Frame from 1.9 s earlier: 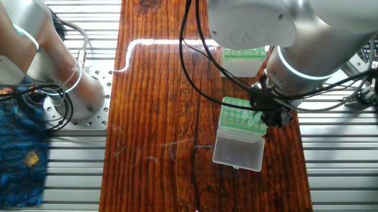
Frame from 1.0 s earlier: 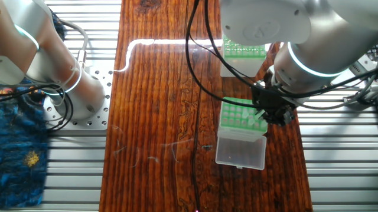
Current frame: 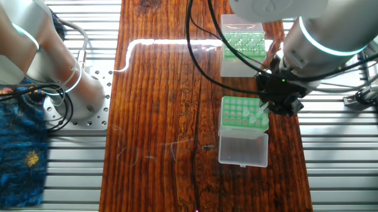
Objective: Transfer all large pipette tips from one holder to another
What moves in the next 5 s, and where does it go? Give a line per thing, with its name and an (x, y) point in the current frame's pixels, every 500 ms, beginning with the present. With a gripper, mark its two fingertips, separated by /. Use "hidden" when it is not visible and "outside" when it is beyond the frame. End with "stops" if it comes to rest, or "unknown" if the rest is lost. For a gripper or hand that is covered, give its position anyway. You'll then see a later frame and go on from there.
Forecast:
large translucent pipette tip: (260, 112) (263, 108) (269, 97) (272, 78) (271, 57) (266, 37) (261, 33) stops
gripper: (263, 104)/(265, 106) (270, 94)/(273, 97) (275, 80)/(278, 82) (276, 58)/(279, 60) (277, 35)/(279, 37) (266, 24)/(269, 27) (264, 19)/(266, 21) (262, 17)/(264, 19) stops

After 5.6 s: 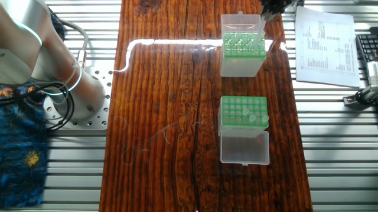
large translucent pipette tip: (259, 31) (255, 29) (246, 28) (243, 28) (243, 27) (243, 26) (242, 29) (239, 47) stops
gripper: (263, 17)/(265, 19) (256, 15)/(258, 17) (247, 15)/(249, 18) (243, 14)/(245, 17) (245, 13)/(247, 15) (246, 12)/(248, 15) (242, 15)/(244, 18) (242, 16)/(243, 19) (242, 18)/(246, 23) (245, 40)/(249, 45) (247, 68)/(252, 73)

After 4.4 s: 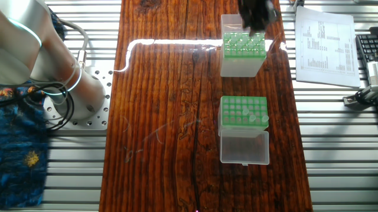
gripper: (245, 34)/(250, 39) (247, 65)/(251, 70) (250, 76)/(255, 80) (250, 76)/(255, 81) (251, 82)/(255, 88) (253, 93)/(256, 99) (252, 105)/(255, 111) (251, 105)/(254, 111) (245, 106)/(248, 112) stops

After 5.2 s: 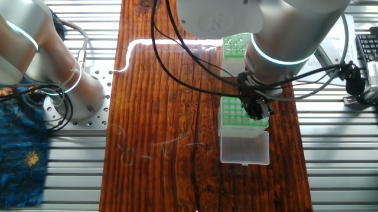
large translucent pipette tip: (243, 116) (243, 116) (243, 116) (243, 116) (243, 116) (243, 116) (244, 116) (244, 115) (245, 112) (246, 106) (250, 97)
gripper: (245, 107)/(248, 113) (243, 109)/(247, 115) (242, 109)/(246, 115) (241, 110)/(244, 116) (243, 109)/(246, 115) (242, 109)/(246, 115) (243, 109)/(246, 114) (245, 110)/(246, 112) (249, 105)/(250, 107) (250, 94)/(251, 97) (254, 85)/(256, 88)

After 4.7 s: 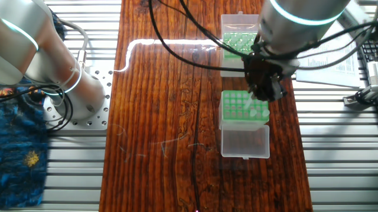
large translucent pipette tip: (247, 104) (252, 92) (256, 77) (256, 58) (255, 40) (251, 35) (249, 34) (250, 34) (250, 35) (239, 29) (235, 26)
gripper: (251, 92)/(253, 95) (256, 78)/(258, 81) (261, 50)/(264, 53) (259, 32)/(261, 35) (259, 19)/(260, 22) (254, 19)/(255, 21) (253, 16)/(254, 19) (254, 16)/(255, 19) (253, 18)/(255, 21) (238, 12)/(240, 14) (236, 9)/(238, 12)

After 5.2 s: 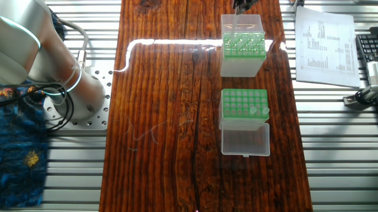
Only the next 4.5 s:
large translucent pipette tip: (234, 25) (232, 44) stops
gripper: (234, 10)/(236, 13) (233, 12)/(235, 14) (232, 14)/(233, 16) (232, 17)/(233, 19) (231, 16)/(234, 21) (237, 31)/(240, 37) (248, 60)/(252, 66) (250, 78)/(253, 84) stops

